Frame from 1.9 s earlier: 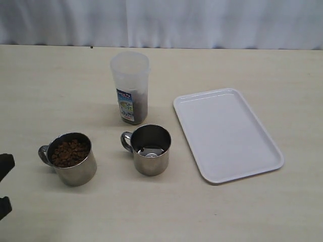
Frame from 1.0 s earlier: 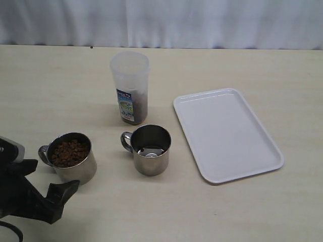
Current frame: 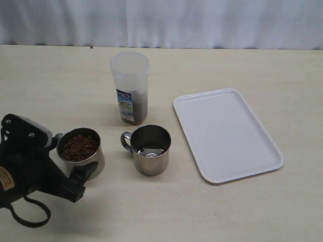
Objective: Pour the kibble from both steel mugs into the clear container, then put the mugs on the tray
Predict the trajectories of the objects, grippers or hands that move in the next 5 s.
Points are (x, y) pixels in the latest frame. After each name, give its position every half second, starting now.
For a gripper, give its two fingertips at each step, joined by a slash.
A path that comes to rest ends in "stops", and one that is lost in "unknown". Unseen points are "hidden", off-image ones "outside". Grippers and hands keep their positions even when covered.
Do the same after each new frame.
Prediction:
steel mug with kibble: (81, 154) (80, 152) (78, 150) (79, 149) (77, 144) (67, 127) (54, 111) (42, 95) (42, 87) (41, 82) (50, 71)
robot's left gripper: (80, 173)/(107, 188) (80, 168)/(104, 186) (81, 162)/(102, 181) (93, 158)/(113, 178) (90, 158)/(108, 174) (80, 139)/(101, 155) (48, 132)/(75, 142) (49, 121)/(77, 133) (47, 112)/(76, 128) (45, 105)/(76, 119) (39, 93)/(72, 108)

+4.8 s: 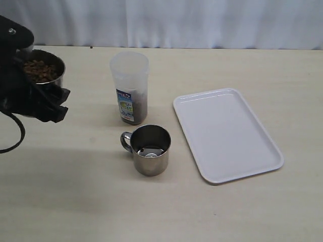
steel mug with kibble: (41, 79) (65, 59) (88, 38) (95, 33) (98, 31) (99, 29) (100, 27) (102, 26) (102, 25) (102, 27) (102, 23)
robot's left gripper: (36, 104)/(68, 117) (57, 79)/(87, 96) (79, 51)/(105, 72) (87, 44)/(108, 69) (89, 36)/(107, 62) (97, 39)/(112, 65) (100, 35)/(112, 64) (105, 39)/(114, 68) (106, 34)/(113, 63) (107, 42)/(110, 70) (109, 36)/(111, 65)

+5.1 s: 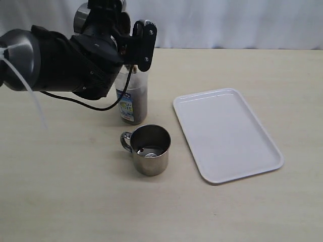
steel mug with kibble: (102, 23) (104, 20) (104, 19) (106, 18) (107, 16) (109, 15) (111, 18) (105, 16) (146, 4) (237, 44) (235, 69)
robot's left gripper: (107, 35)/(107, 64) (111, 33)/(107, 61) (112, 33)/(105, 60) (120, 29)/(107, 55) (122, 31)/(103, 53) (127, 32)/(104, 51) (127, 32)/(102, 51) (124, 35)/(99, 54) (141, 19)/(138, 54) (233, 55)/(254, 79) (248, 84)/(270, 98)

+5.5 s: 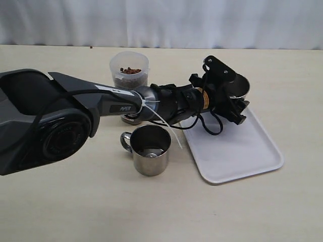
robot's left gripper: (238, 102)/(258, 115) (236, 104)/(256, 118) (232, 104)/(255, 118) (235, 91)/(262, 105) (245, 77)/(252, 82) (196, 93)/(196, 93) (33, 148)/(33, 148) outside outside outside outside

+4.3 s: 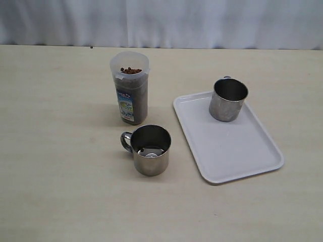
empty steel mug: (149, 150) (149, 150) (149, 150) (149, 150) (149, 150) (149, 150) (149, 150) (149, 150) (149, 150) (149, 150) (150, 159)
robot's right gripper: outside outside outside outside outside outside (214, 162)/(228, 143) (174, 147)/(192, 119) (154, 136)/(175, 115) (152, 145)/(174, 123) (148, 144)/(169, 122)

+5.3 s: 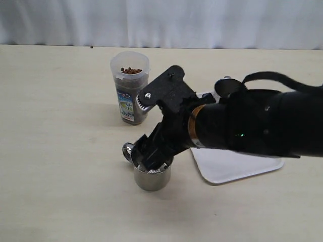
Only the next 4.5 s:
empty steel mug: (150, 164) (150, 164) (150, 164) (150, 164) (150, 164) (151, 164) (163, 151) (199, 131) (225, 138) (222, 150)
robot's right gripper: (147, 141)/(171, 117) (145, 166)/(170, 141) (151, 161)/(177, 140) (146, 168)/(172, 147) (143, 170)/(167, 149) (142, 169)/(166, 148) (147, 165)/(170, 146) (206, 131)/(233, 119) (216, 144)/(242, 134) (215, 142)/(244, 131)

